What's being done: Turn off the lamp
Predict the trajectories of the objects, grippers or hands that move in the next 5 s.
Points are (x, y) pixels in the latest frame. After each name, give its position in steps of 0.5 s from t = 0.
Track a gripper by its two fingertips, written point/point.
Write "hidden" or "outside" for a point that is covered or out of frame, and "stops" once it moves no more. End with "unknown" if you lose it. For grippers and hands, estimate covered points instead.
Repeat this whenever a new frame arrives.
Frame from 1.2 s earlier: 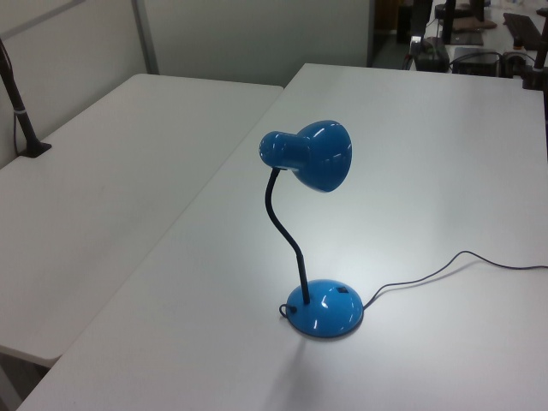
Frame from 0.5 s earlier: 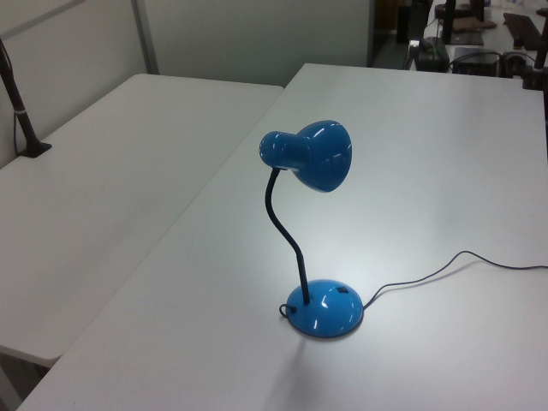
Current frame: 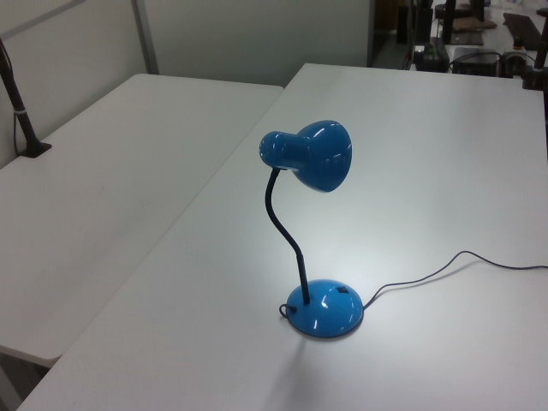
gripper: (413, 50)/(416, 63) (410, 99)/(422, 111) (383, 191)/(383, 191) (365, 244)/(365, 244) (357, 282)/(357, 282) (348, 289)/(347, 289) (348, 290)/(347, 290) (348, 290)/(348, 290) (349, 290)/(348, 290) (366, 292)/(366, 293) (396, 233)/(396, 233)

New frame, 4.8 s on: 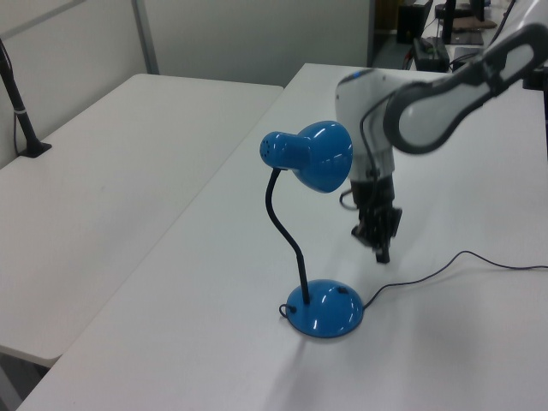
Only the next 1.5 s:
gripper: (384, 263)/(384, 263) (415, 167)/(415, 168) (428, 88)/(422, 95) (426, 50)/(421, 64)

